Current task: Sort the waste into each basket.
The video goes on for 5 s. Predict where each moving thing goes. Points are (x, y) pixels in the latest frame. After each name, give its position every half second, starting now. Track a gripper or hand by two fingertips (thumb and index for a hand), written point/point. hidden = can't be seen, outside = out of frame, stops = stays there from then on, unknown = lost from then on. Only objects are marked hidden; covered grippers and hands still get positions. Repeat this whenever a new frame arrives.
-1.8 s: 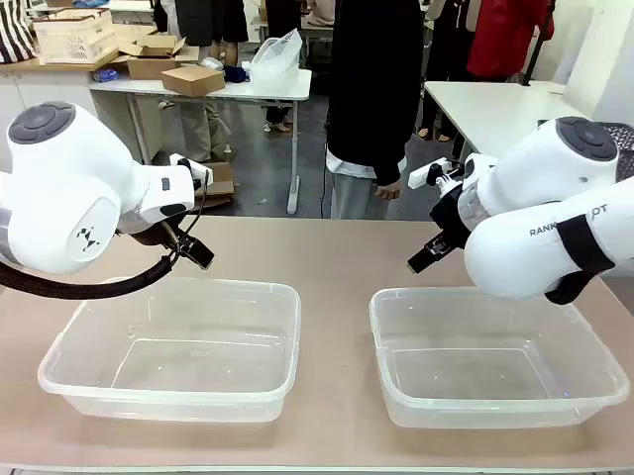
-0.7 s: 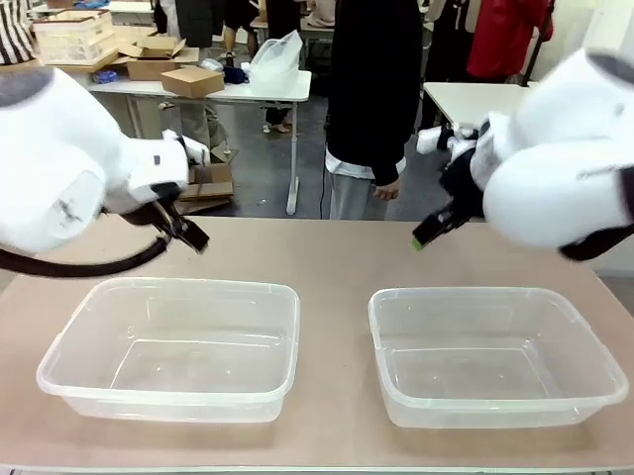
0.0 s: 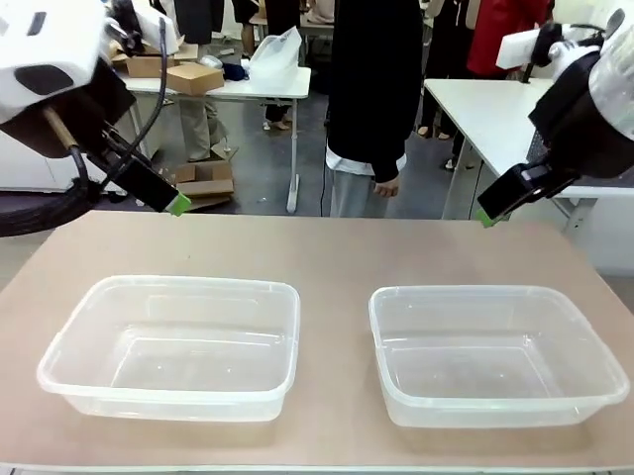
dark perforated basket: (592, 159) (592, 159) (592, 159) (597, 160) (549, 205) (524, 232) (520, 237) stops
crushed black can: hidden hidden hidden hidden (562, 230) (558, 244) (555, 253) (555, 253) (553, 253) (550, 252) (541, 242)
crushed red can: hidden hidden hidden (614, 154) (549, 205) (517, 238) (513, 246) stops
crushed red can: hidden hidden hidden hidden (491, 190) (488, 201) (485, 208) hidden hidden hidden hidden
clear plastic bottle: hidden hidden hidden hidden (515, 206) (512, 216) (510, 223) hidden hidden hidden hidden
hand on the left: outside outside outside (324, 210)/(318, 218) (425, 179)/(414, 206) (460, 176)/(447, 210) (405, 180)/(401, 201) (462, 208)/(466, 223) outside outside outside
hand on the right: (374, 192)/(383, 198) (441, 171)/(451, 174) (507, 150)/(518, 150) (567, 133)/(578, 128) (552, 171)/(568, 168) (541, 200)/(561, 197) (537, 174)/(544, 186) (536, 203)/(542, 224) (537, 235)/(547, 250) (540, 230)/(548, 235) (532, 222)/(542, 227)
robot's left gripper: (183, 210)/(146, 170) (91, 138)/(76, 132) outside outside outside outside outside outside outside outside outside
robot's right gripper: (541, 198)/(483, 220) outside/(601, 142) outside outside outside outside outside outside (519, 201)/(500, 142) (407, 286)/(370, 248) (402, 277)/(364, 240)

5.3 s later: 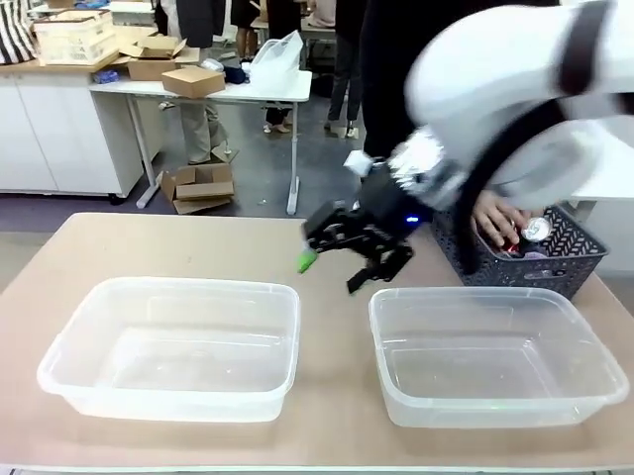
clear plastic bin: (173, 348) (173, 348) (173, 348) (173, 348) (173, 348) (174, 349) (179, 350) (178, 342) (176, 302) (177, 266) (180, 274)
crushed black can: (535, 236) hidden hidden hidden hidden hidden (547, 249) (552, 251) stops
crushed red can: (509, 243) (509, 240) (510, 240) (511, 240) (515, 241) (524, 243) (519, 243) (512, 238) (513, 241) (513, 245) (513, 247)
clear plastic bottle: hidden (550, 242) hidden hidden hidden hidden hidden hidden (512, 197) (517, 202) (525, 247)
hand on the left: (523, 220)/(517, 241) (515, 220)/(506, 237) outside outside outside (524, 241)/(516, 254) (518, 237)/(510, 246) outside (496, 214)/(501, 223) (508, 210)/(511, 224) (534, 208)/(527, 227)
hand on the right: (525, 217)/(537, 223) (509, 203)/(536, 236) outside outside outside (536, 240)/(548, 246) outside outside (528, 188)/(529, 215) (531, 173)/(533, 208) (538, 201)/(550, 216)
robot's left gripper: outside (89, 263)/(53, 244) (97, 278)/(61, 262) (114, 316)/(72, 307) (110, 337)/(63, 330) (97, 334)/(96, 334) (96, 336)/(92, 335) (94, 334)/(90, 333) (87, 296)/(83, 295) (92, 259)/(89, 258) (91, 261)/(87, 261)
robot's right gripper: (347, 293)/(299, 270) (336, 317)/(283, 303) (335, 312)/(282, 297) (323, 343)/(270, 330) (322, 350)/(269, 337) (303, 350)/(287, 346) (296, 348)/(291, 346) (298, 349)/(296, 348) (307, 305)/(305, 304) (317, 266)/(316, 266) (317, 272)/(316, 272)

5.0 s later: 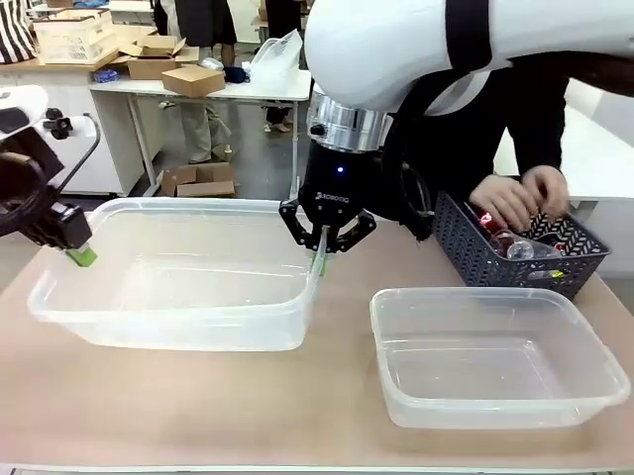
clear plastic bin: (180, 274) (282, 228) (324, 206) (326, 209) (338, 213) stops
crushed black can: (555, 254) (555, 254) hidden hidden hidden hidden (308, 73) (303, 196) (276, 226) (262, 230) (260, 232)
crushed red can: (513, 247) (511, 247) (518, 245) (521, 239) (503, 232) (509, 233) (515, 235) (515, 183) (454, 124) (363, 150) (293, 211)
clear plastic bottle: (525, 247) (526, 245) (536, 245) (538, 248) (530, 249) stops
hand on the left: (534, 208)/(527, 227) (519, 220)/(513, 235) (520, 226)/(513, 243) (515, 221)/(506, 235) (461, 181)/(452, 196) (391, 131)/(376, 150) (320, 81)/(300, 105) (331, 130)/(307, 146) (378, 109)/(367, 123) (372, 117)/(359, 133) (331, 141)/(307, 158)
hand on the right: (538, 201)/(550, 216) (522, 212)/(535, 232) (509, 197)/(520, 215) (509, 210)/(520, 218) (508, 226)/(522, 230) (504, 222)/(523, 228) (500, 219)/(524, 226) (518, 163)/(527, 184) (498, 130)/(502, 154) (479, 169)/(495, 184) (480, 216)/(507, 228)
robot's left gripper: (91, 261)/(87, 261) (189, 208)/(185, 209) (230, 193)/(226, 194) (220, 201)/(216, 202) (235, 208)/(231, 210) stops
robot's right gripper: (317, 272)/(316, 272) (412, 219)/(410, 219) (442, 208)/(440, 208) (433, 210)/(431, 210) stops

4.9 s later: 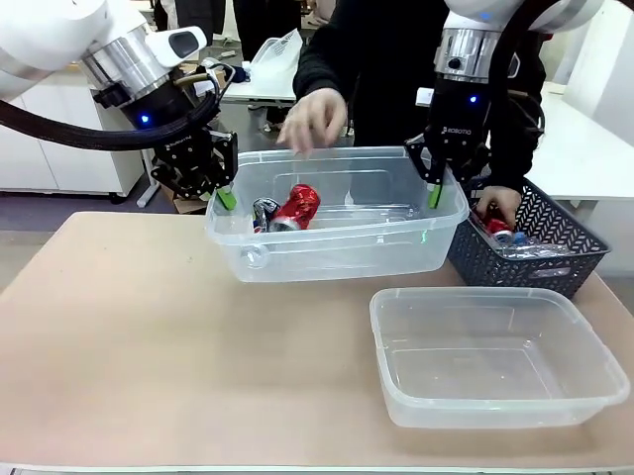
clear plastic bin: (337, 214) (337, 214) (337, 214) (337, 214) (337, 214) (335, 203) (326, 173) (322, 163) (323, 166) stops
crushed black can: (261, 232) (258, 234) (256, 236) (254, 238) (254, 239) (254, 229) (252, 198) (254, 184) (257, 186) stops
crushed red can: (294, 211) (290, 212) (287, 214) (284, 215) (284, 216) (285, 206) (281, 179) (281, 171) (283, 174) stops
crushed red can: (495, 227) (429, 219) (362, 211) (323, 207) (327, 210) (327, 206) (319, 183) (318, 176) (317, 177) stops
hand on the left: (331, 139)/(307, 155) (329, 151)/(307, 170) (327, 163)/(306, 184) (328, 165)/(314, 190) (333, 153)/(335, 182) (300, 137)/(305, 176) (260, 109)/(263, 156) (256, 108)/(252, 152) (261, 117)/(253, 158) (261, 119)/(253, 160) (261, 122)/(255, 162)
hand on the right: (480, 216)/(507, 228) outside outside outside outside (412, 148)/(392, 183) (398, 126)/(383, 164) (388, 117)/(377, 157) (387, 121)/(377, 159) (387, 121)/(375, 161) (386, 124)/(372, 166)
robot's left gripper: (233, 207)/(229, 208) (233, 207)/(229, 208) (233, 207)/(229, 208) (233, 207)/(229, 208) (233, 207)/(229, 208) (233, 207)/(228, 208) (234, 153)/(230, 154) (241, 151)/(238, 153) (242, 157)/(239, 159) (242, 158)/(239, 159) (256, 145)/(223, 161)
robot's right gripper: (434, 208)/(433, 207) (434, 208)/(433, 207) (434, 208)/(433, 207) (434, 208)/(433, 207) (434, 208)/(433, 207) (434, 207)/(432, 207) (413, 166)/(412, 165) (405, 165)/(404, 165) (404, 165)/(402, 165) (404, 166)/(402, 165) (409, 162)/(395, 161)

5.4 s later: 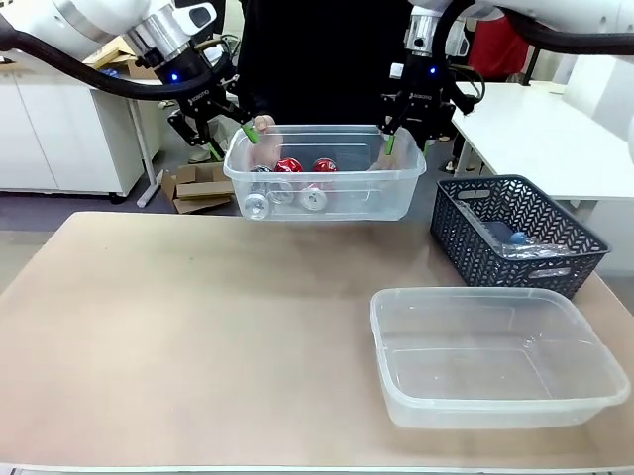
clear plastic bin: (325, 172) (323, 174) (321, 175) (320, 162) (301, 147) (234, 145) (127, 198) (86, 239) stops
crushed black can: (259, 192) (257, 194) (256, 196) (258, 179) (247, 154) (218, 137) (147, 176) (117, 212) stops
crushed red can: (284, 180) (283, 182) (281, 183) (283, 168) (273, 149) (239, 139) (157, 183) (125, 220) stops
crushed red can: (318, 184) (316, 186) (314, 188) (314, 174) (303, 159) (242, 147) (138, 192) (105, 233) stops
hand on the left: (262, 125)/(256, 163) (261, 127)/(256, 166) (260, 129)/(257, 168) (262, 113)/(259, 155) (213, 108)/(209, 144) (170, 107)/(160, 130) (94, 160)/(80, 167) (104, 203)/(89, 207) (275, 194)/(260, 214) outside (525, 206)/(527, 237)
hand on the right: (385, 127)/(369, 169) (382, 126)/(367, 171) (379, 125)/(366, 173) (378, 118)/(365, 162) (370, 113)/(365, 167) (317, 117)/(315, 170) (328, 153)/(321, 180) (369, 168)/(371, 188) outside (417, 173)/(424, 180) (503, 205)/(521, 228)
robot's left gripper: (255, 143)/(225, 157) (257, 138)/(218, 157) (252, 117)/(210, 137) (209, 106)/(158, 125) (202, 122)/(151, 139) (204, 117)/(154, 134) (237, 125)/(186, 145) (383, 255)/(324, 261) (406, 275)/(347, 277) (412, 360)/(350, 360) (421, 340)/(366, 355)
robot's right gripper: (424, 157)/(386, 152) (426, 159)/(386, 153) (439, 125)/(395, 121) (480, 103)/(424, 92) (485, 123)/(429, 110) (482, 114)/(426, 101) (513, 105)/(455, 92) outside outside outside/(599, 306) outside/(593, 339)

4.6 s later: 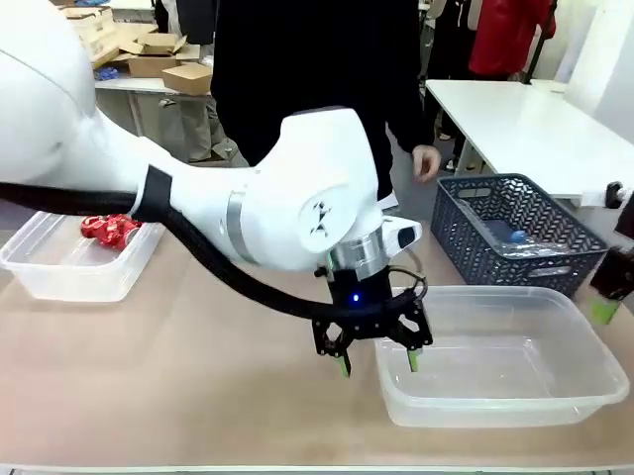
clear plastic bin: (494, 356) (494, 356) (494, 356) (494, 356) (494, 356) (493, 355) (496, 347) (491, 314) (478, 269) (472, 270) (321, 196)
clear plastic bottle: (533, 253) (533, 253) (529, 228) (526, 240) (516, 244) (503, 239) hidden hidden hidden hidden (497, 234)
hand on the left: outside (525, 206)/(527, 237) (524, 224)/(505, 234) (511, 223)/(502, 236) (519, 226)/(519, 243) (517, 215)/(517, 236) (519, 225)/(512, 242) (515, 234)/(507, 249) (498, 228)/(492, 247) (488, 203)/(480, 223) (496, 202)/(487, 214)
hand on the right: (417, 173)/(424, 180) (525, 213)/(545, 240) (510, 206)/(525, 216) (502, 202)/(522, 228) (492, 185)/(510, 211) (499, 202)/(519, 227) (499, 203)/(522, 230) (497, 200)/(516, 226) (500, 213)/(515, 240) (492, 206)/(508, 230) (500, 229)/(530, 245)
robot's left gripper: (415, 368)/(353, 371) (422, 348)/(366, 361) (415, 350)/(361, 363) (407, 358)/(371, 366) (400, 363)/(380, 367) (385, 367)/(383, 368) (382, 361)/(379, 361) (353, 303)/(350, 303) (336, 282)/(334, 283) (328, 280)/(325, 280) (212, 207)/(210, 208)
robot's right gripper: outside/(599, 324) outside/(593, 339) (615, 346)/(568, 345) (590, 346)/(573, 345) (576, 341)/(574, 341) (578, 336)/(573, 336) (579, 336)/(575, 336) (600, 286)/(595, 286) (582, 246)/(577, 245) (567, 242)/(562, 242) (427, 187)/(424, 187)

